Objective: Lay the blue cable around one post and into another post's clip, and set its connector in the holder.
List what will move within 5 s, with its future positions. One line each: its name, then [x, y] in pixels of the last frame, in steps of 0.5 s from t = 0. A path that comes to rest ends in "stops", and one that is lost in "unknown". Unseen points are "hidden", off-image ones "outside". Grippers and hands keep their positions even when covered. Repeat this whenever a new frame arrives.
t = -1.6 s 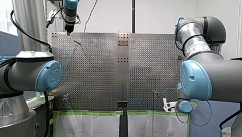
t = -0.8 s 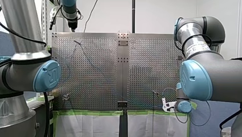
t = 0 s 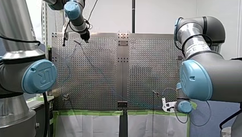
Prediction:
robot's left gripper: [88, 39] [92, 51] [99, 57] [111, 64] [126, 66] [142, 65] [148, 66] [145, 76] [144, 85] [139, 94] [137, 103]
robot's right gripper: [174, 106] [174, 106] [176, 102] [179, 96] [179, 98] stops

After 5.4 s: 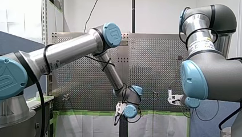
robot's left gripper: [136, 111] [134, 116] [139, 104] [140, 101] [138, 100] [137, 99] [136, 98] [138, 98] [138, 99] [138, 99] [140, 99]

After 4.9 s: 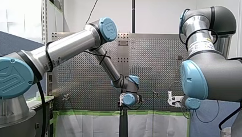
robot's left gripper: [140, 99] [142, 99] [149, 94] [152, 97] [153, 98] [152, 97] [151, 97] [151, 99] [152, 97] [152, 98] [150, 96]
robot's right gripper: [178, 100] [179, 100] [181, 99] [185, 96] [186, 95] [187, 94] [188, 94] [187, 93] [188, 93] [189, 92] [187, 92]

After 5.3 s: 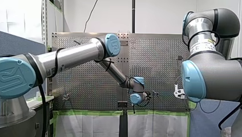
robot's left gripper: [150, 95] [149, 95] [148, 97] [147, 96] [146, 97] [146, 95] [147, 102] [150, 96] stops

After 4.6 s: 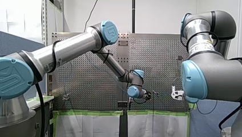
robot's left gripper: [150, 96] [150, 96] [149, 97] [147, 89] [142, 80] [138, 73] [136, 66] [132, 59] [127, 53] [123, 61] [119, 69]

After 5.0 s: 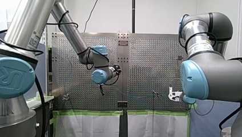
blue cable: [107, 77] [107, 77] [107, 77] [107, 77] [108, 76] [109, 74] [110, 72] [110, 71] [111, 70] [111, 71] [113, 72]
robot's left gripper: [119, 69] [114, 75] [106, 80] [103, 80] [104, 79] [104, 79] [104, 80] [103, 81] [103, 82] [102, 83] [101, 84]
robot's right gripper: [179, 95] [179, 95] [180, 95] [180, 93] [178, 87] [174, 78] [170, 71] [166, 63] [169, 54] [175, 55] [182, 57]

